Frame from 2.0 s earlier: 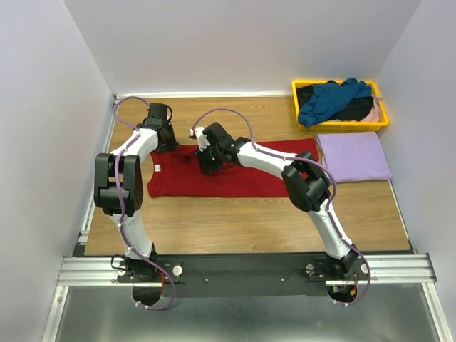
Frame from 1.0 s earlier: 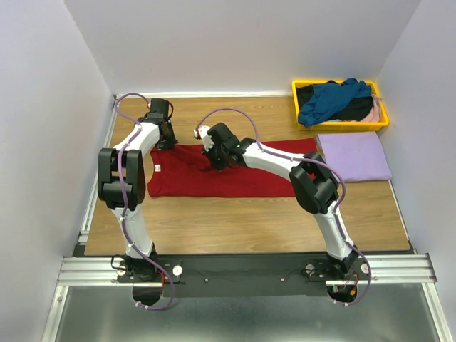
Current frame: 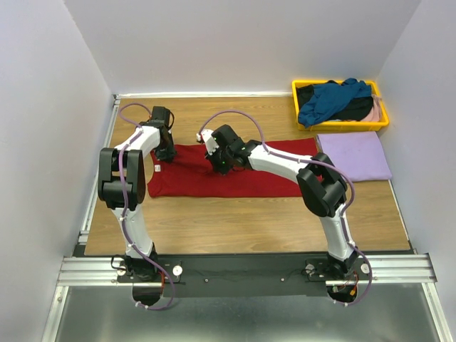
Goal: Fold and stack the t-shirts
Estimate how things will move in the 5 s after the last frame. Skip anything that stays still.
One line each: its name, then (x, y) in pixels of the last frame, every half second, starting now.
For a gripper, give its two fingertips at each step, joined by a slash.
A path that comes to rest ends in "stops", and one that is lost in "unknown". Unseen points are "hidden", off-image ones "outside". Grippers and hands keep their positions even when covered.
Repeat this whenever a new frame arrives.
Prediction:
red t-shirt: (234, 170) (234, 170) (234, 169) (235, 168) (235, 168) (237, 168) (236, 174) (236, 176) (241, 173) (255, 165) (262, 161)
robot's left gripper: (169, 161)/(169, 161) (162, 155)/(170, 152) (180, 158)/(184, 156) (180, 158)/(184, 157) (168, 148)/(179, 144) (172, 170)/(180, 167) (174, 135)/(182, 133) (160, 106)/(171, 103) (137, 116)/(154, 111) (132, 143)/(153, 137) (132, 155)/(156, 147)
robot's right gripper: (214, 171)/(214, 171) (212, 171)/(217, 166) (201, 164)/(205, 161) (212, 167)/(215, 166) (225, 154)/(234, 150) (258, 181)/(268, 178) (238, 198)/(247, 193) (208, 162)/(217, 157) (190, 157)/(197, 153) (212, 135)/(220, 134) (231, 124)/(241, 122)

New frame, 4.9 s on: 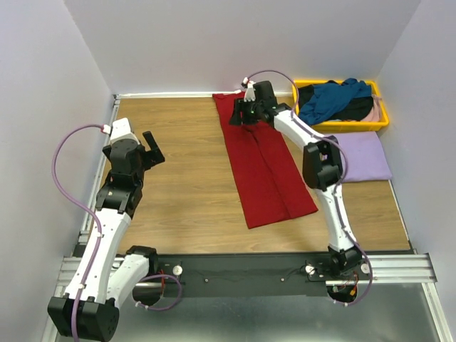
red t-shirt: (262, 161) (260, 161) (254, 161) (249, 162) stops
robot's left gripper: (131, 155)/(155, 146) (143, 164)/(166, 158) (146, 162)/(169, 157) (148, 163)/(170, 158) (176, 174)/(197, 172) (199, 200)/(219, 199) (202, 208)/(223, 207) (203, 212)/(225, 211) (204, 216)/(226, 217) (207, 218)/(225, 220) (212, 224)/(224, 226)
robot's right gripper: (229, 124)/(239, 122) (249, 156)/(257, 154) (248, 210)/(255, 207) (221, 207)/(231, 203) (277, 196)/(291, 196) (283, 220)/(293, 222) (281, 218)/(289, 219) (284, 218)/(290, 219) (284, 222)/(286, 222) stops

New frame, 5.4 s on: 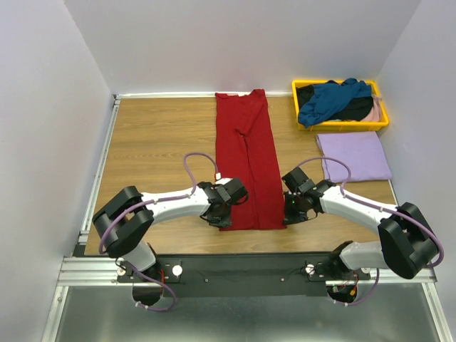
red t-shirt: (249, 162) (247, 164) (243, 167) (241, 167) (240, 164) (240, 161) (240, 161) (240, 162) (237, 170) stops
robot's left gripper: (220, 226)/(224, 227) (222, 252)/(222, 252) (218, 234)/(218, 234) (211, 175)/(211, 175) (211, 164)/(211, 164) (205, 166)/(216, 166) (222, 176)/(228, 176) (226, 199)/(231, 199) (224, 209)/(229, 209) (219, 201)/(225, 200) (216, 209)/(220, 208)
robot's right gripper: (284, 223)/(284, 223) (277, 245)/(277, 245) (270, 227)/(270, 227) (269, 171)/(269, 171) (271, 158)/(271, 158) (267, 160)/(273, 160) (257, 162)/(259, 162) (243, 173)/(245, 173) (238, 144)/(240, 143) (248, 160)/(255, 160) (260, 208)/(263, 210)

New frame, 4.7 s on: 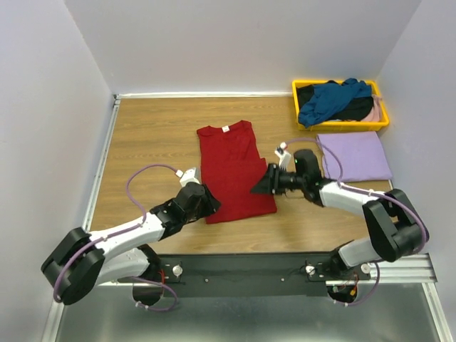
robot's left gripper: (215, 205)/(220, 204) (215, 209)/(218, 207) (215, 206)/(219, 204) (212, 217)/(216, 215) (201, 202)/(217, 198) (197, 207)/(214, 203) (198, 209)/(215, 206) (201, 217)/(217, 215) (202, 220)/(218, 218) (204, 217)/(214, 216) (210, 221)/(214, 221)
robot's right gripper: (250, 190)/(255, 191) (263, 207)/(267, 210) (262, 196)/(265, 199) (262, 204)/(266, 207) (267, 189)/(278, 192) (275, 212)/(287, 212) (272, 210)/(284, 210) (273, 213)/(277, 213) (270, 214)/(270, 214) stops

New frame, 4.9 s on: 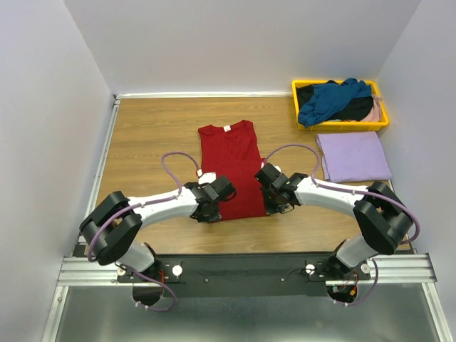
red t-shirt: (236, 172) (235, 177) (232, 206) (232, 183) (230, 167) (227, 163) stops
robot's left gripper: (208, 221)/(213, 220) (215, 220)/(215, 220) (214, 259)/(214, 259) (210, 185)/(210, 185) (197, 163)/(197, 163) (189, 153)/(189, 153) (190, 154)/(190, 154) (177, 136)/(190, 133) (199, 149)/(206, 147) (201, 146)/(206, 143) (197, 130)/(203, 128)
robot's right gripper: (270, 214)/(270, 214) (269, 214)/(269, 214) (277, 248)/(277, 248) (267, 170)/(267, 170) (262, 146)/(262, 146) (252, 134)/(252, 134) (248, 136)/(249, 136) (249, 130)/(259, 129) (229, 131)/(234, 131) (230, 128)/(234, 130) (236, 130)/(240, 134)

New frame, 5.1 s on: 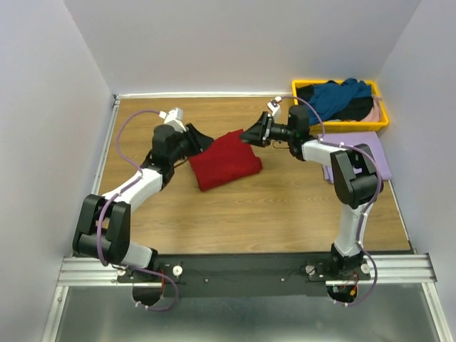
red t-shirt: (225, 160) (223, 160) (224, 162) (224, 162) (224, 162) (225, 162) (226, 162) (226, 162) (221, 163) (214, 164) (214, 164)
robot's left gripper: (207, 141)/(212, 139) (208, 186)/(210, 185) (188, 162)/(197, 158) (163, 162)/(182, 155) (171, 160)/(188, 156) (200, 170)/(214, 165) (199, 173)/(212, 167) (182, 162)/(200, 157) (194, 156)/(213, 157) (227, 165)/(243, 175) (241, 183)/(250, 196)
robot's right gripper: (239, 137)/(242, 141) (246, 167)/(249, 173) (222, 156)/(225, 160) (206, 165)/(211, 171) (208, 162)/(212, 168) (235, 153)/(239, 159) (241, 159)/(246, 165) (257, 162)/(266, 164) (244, 177)/(247, 177) (262, 165)/(273, 167) (273, 166)/(285, 170)

